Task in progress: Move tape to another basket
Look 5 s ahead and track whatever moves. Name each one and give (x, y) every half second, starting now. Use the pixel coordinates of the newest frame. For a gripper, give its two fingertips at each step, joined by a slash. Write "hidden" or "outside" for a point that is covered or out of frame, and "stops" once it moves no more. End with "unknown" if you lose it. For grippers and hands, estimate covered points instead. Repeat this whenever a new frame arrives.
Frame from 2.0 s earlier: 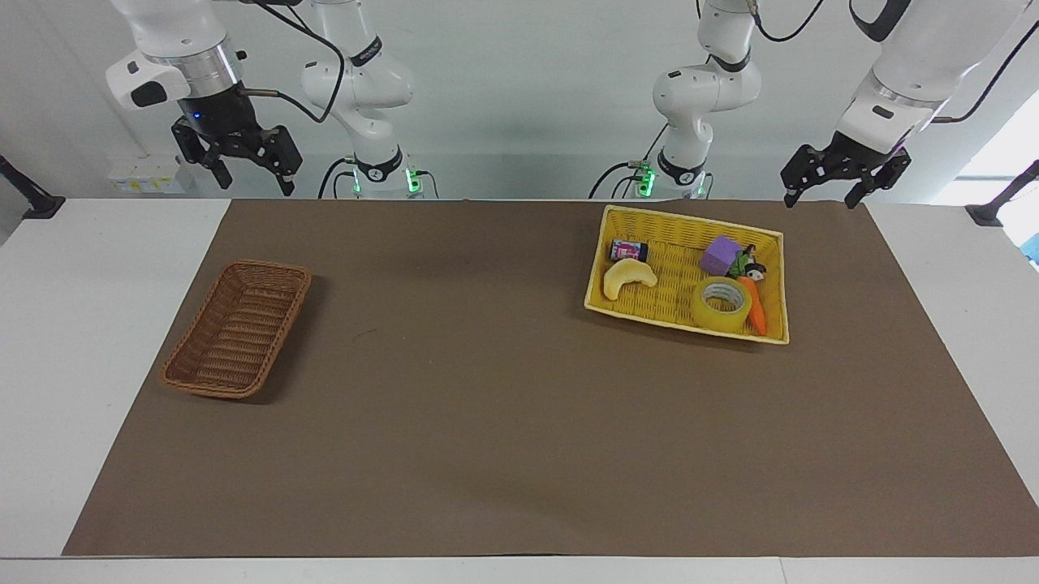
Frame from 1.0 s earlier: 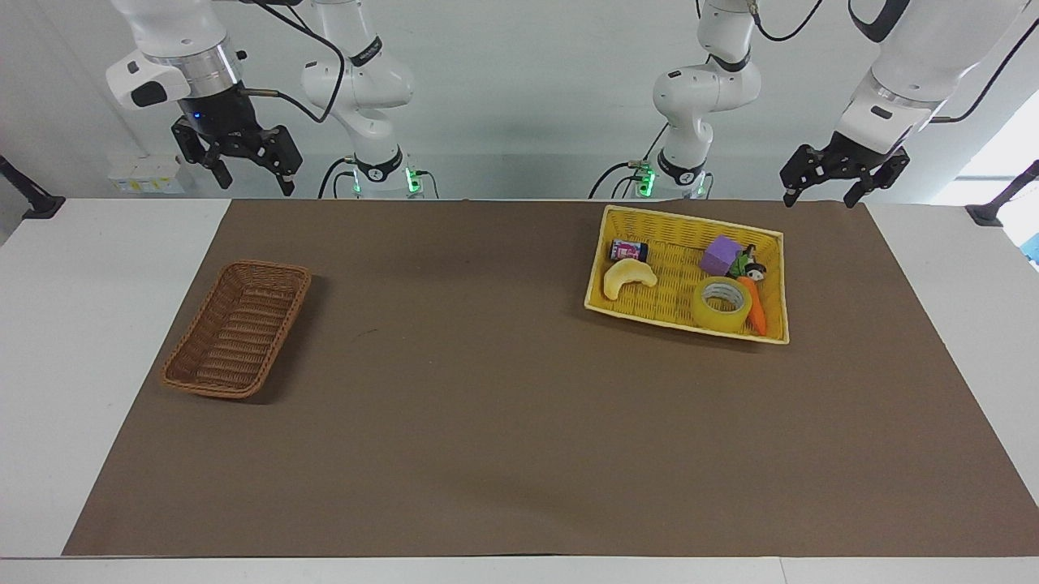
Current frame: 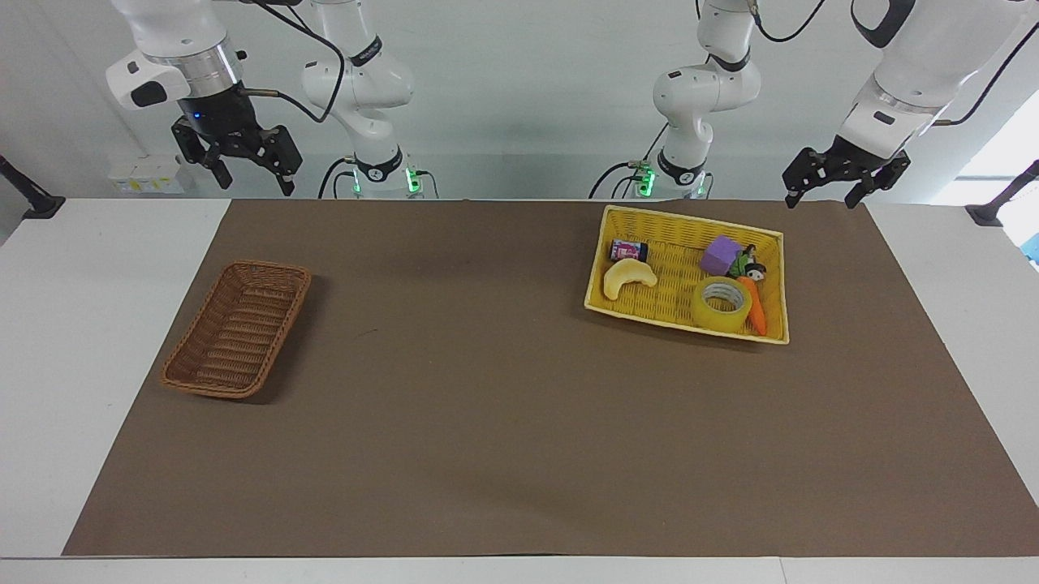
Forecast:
yellow tape roll: (721, 303) (721, 303) (721, 303) (721, 303) (721, 303) (720, 303) (718, 303) (721, 299) (723, 289) (700, 278) (651, 272)
robot's left gripper: (792, 205)/(848, 204) (789, 208)/(843, 207) (788, 211)/(842, 210) (781, 230)/(834, 229) (757, 274)/(806, 274) (730, 298)/(771, 299) (732, 307)/(744, 308) (745, 301)/(757, 302) (747, 286)/(760, 287) (678, 280)/(690, 280) (604, 262)/(615, 262)

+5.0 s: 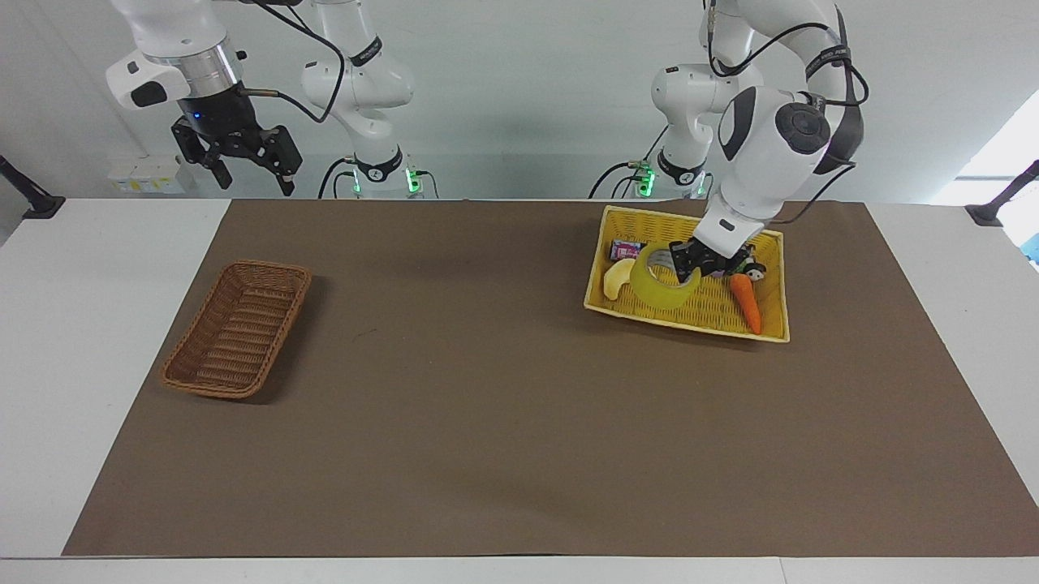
yellow tape roll: (664, 276) (531, 240) (479, 218) (477, 217) (477, 217) (476, 216) (474, 214) (472, 212) (459, 212) (379, 220) (306, 239)
robot's left gripper: (611, 263)/(622, 263) (539, 247)/(550, 248) (493, 228)/(503, 230) (491, 227)/(502, 229) (491, 227)/(502, 229) (488, 225)/(499, 227) (486, 223)/(496, 225) (484, 221)/(495, 223) (479, 215)/(495, 218) (497, 210)/(532, 218) (567, 235)/(600, 237)
robot's right gripper: (229, 184)/(288, 191) (229, 184)/(288, 191) (234, 184)/(293, 190) (300, 207)/(351, 194) (369, 217)/(408, 192) (425, 227)/(461, 201) (436, 222)/(472, 195) (451, 219)/(472, 204) (437, 213)/(457, 200) (351, 223)/(370, 210) (264, 236)/(288, 228)

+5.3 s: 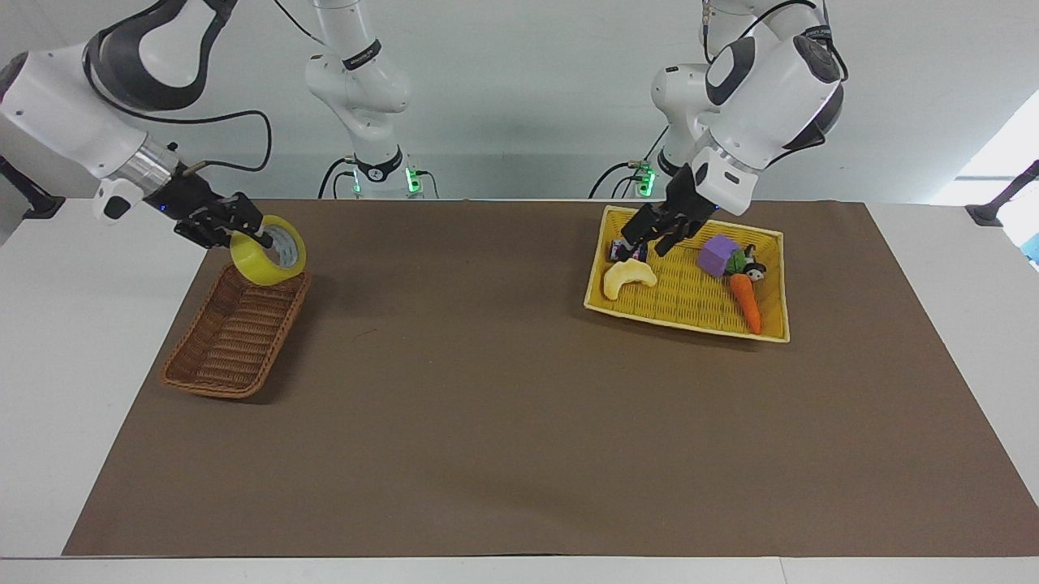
yellow tape roll: (268, 250) (252, 287) (253, 304) (250, 314) (244, 322) stops
robot's left gripper: (621, 259)/(656, 254) (727, 285)/(760, 275) (775, 266)/(827, 263) (793, 233)/(849, 230) (792, 235)/(848, 232) (792, 235)/(848, 232) (780, 235)/(836, 233) (776, 235)/(833, 234) (787, 237)/(844, 234) (820, 237)/(875, 230) (838, 236)/(891, 228)
robot's right gripper: (247, 251)/(269, 243) (233, 292)/(246, 284) (233, 310)/(245, 301) (218, 320)/(238, 302) (189, 336)/(210, 314) (168, 333)/(209, 310) (177, 293)/(234, 280) (230, 260)/(288, 256) (290, 232)/(346, 234) (276, 186)/(333, 193) (247, 176)/(302, 184)

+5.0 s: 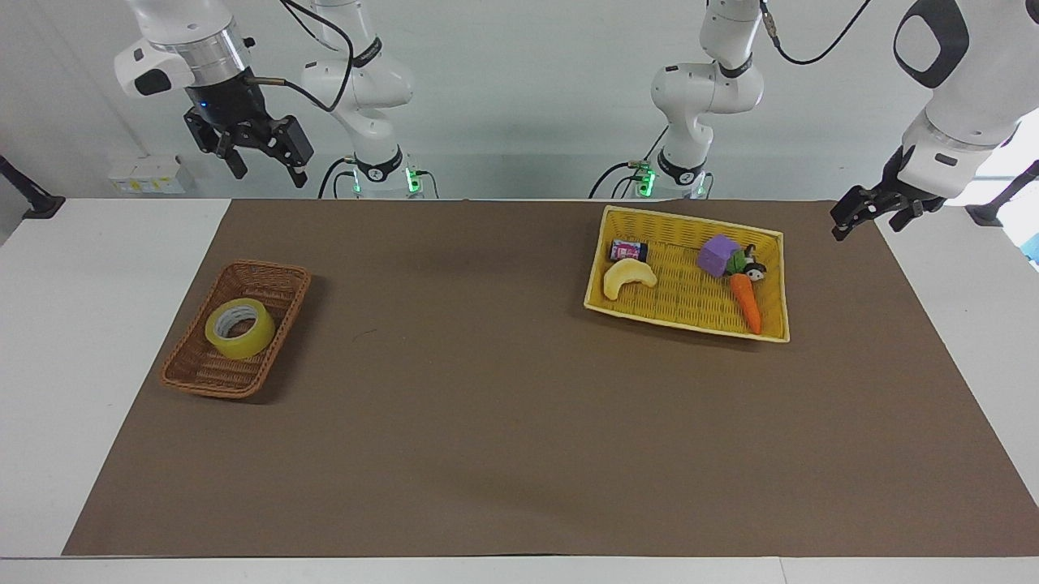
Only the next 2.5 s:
robot's left gripper: (840, 236)/(893, 227) (811, 226)/(866, 226) (820, 213)/(876, 216) stops
robot's right gripper: (246, 175)/(302, 184) (232, 181)/(289, 186) (226, 182)/(282, 188) stops

